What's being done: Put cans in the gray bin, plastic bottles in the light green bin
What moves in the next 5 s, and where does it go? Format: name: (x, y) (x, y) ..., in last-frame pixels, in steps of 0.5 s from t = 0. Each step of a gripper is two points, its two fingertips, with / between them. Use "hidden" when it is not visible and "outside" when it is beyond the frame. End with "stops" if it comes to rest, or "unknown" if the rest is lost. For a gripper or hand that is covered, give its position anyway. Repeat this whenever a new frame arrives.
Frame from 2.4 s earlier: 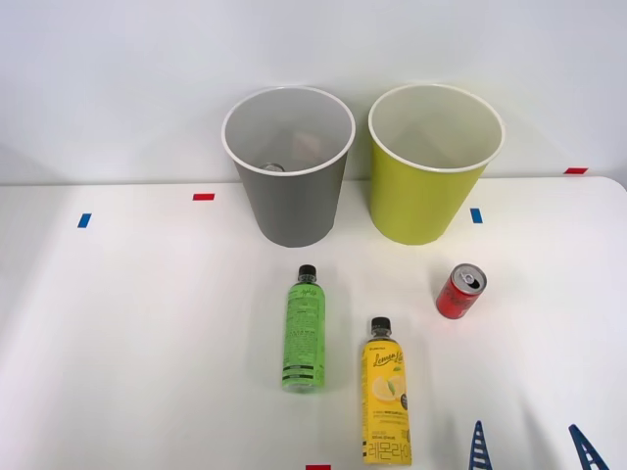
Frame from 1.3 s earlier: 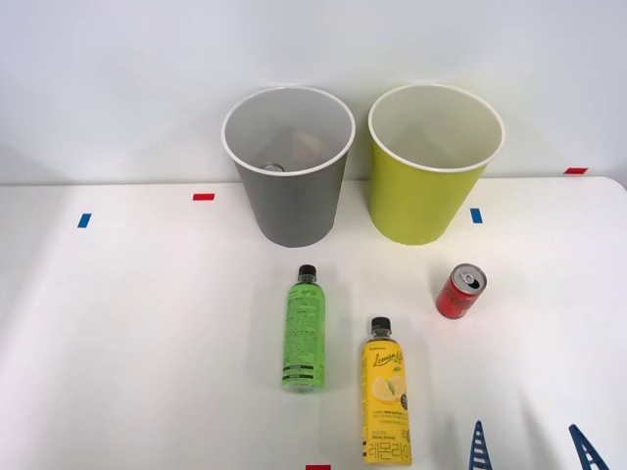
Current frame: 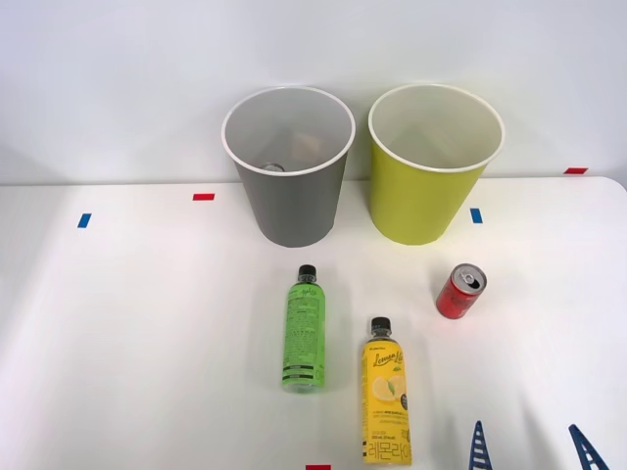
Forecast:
robot's right gripper: (483, 427)/(570, 431) (483, 427)/(570, 431) (483, 427)/(570, 431) (478, 429)/(563, 433) (474, 390)/(555, 396) (461, 350)/(535, 355) (451, 318)/(519, 321) (431, 287)/(494, 288) (430, 267)/(491, 269) (452, 267)/(471, 268) (454, 271)/(459, 271)

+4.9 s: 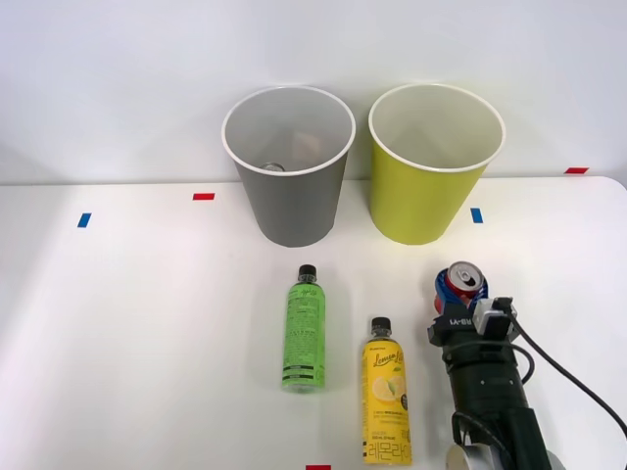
red soda can: (458, 289) (466, 292) (468, 272) (452, 220) (408, 149) (348, 99) (291, 77) (278, 78) (282, 85) hidden hidden
robot's right gripper: (455, 268)/(459, 268) (464, 269)/(468, 269) (464, 252)/(469, 251) (446, 193)/(451, 192) (399, 115)/(404, 114) (332, 58)/(337, 57) (269, 46)/(274, 45) (266, 50)/(272, 48) (247, 51)/(304, 34) (290, 71)/(351, 46) (362, 149)/(427, 122)

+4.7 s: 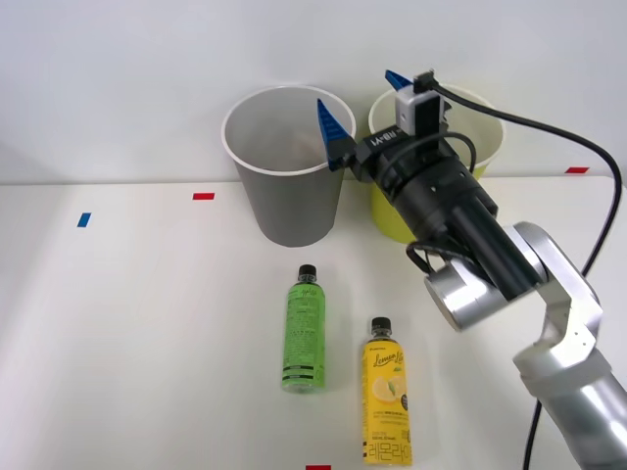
robot's right gripper: (326, 105)/(389, 79) (402, 194)/(468, 170) (494, 283)/(565, 269) (535, 330)/(610, 333) (545, 362)/(621, 369) (511, 380)/(591, 384) (500, 402)/(574, 409) (497, 429)/(569, 430) (501, 436)/(577, 439) stops

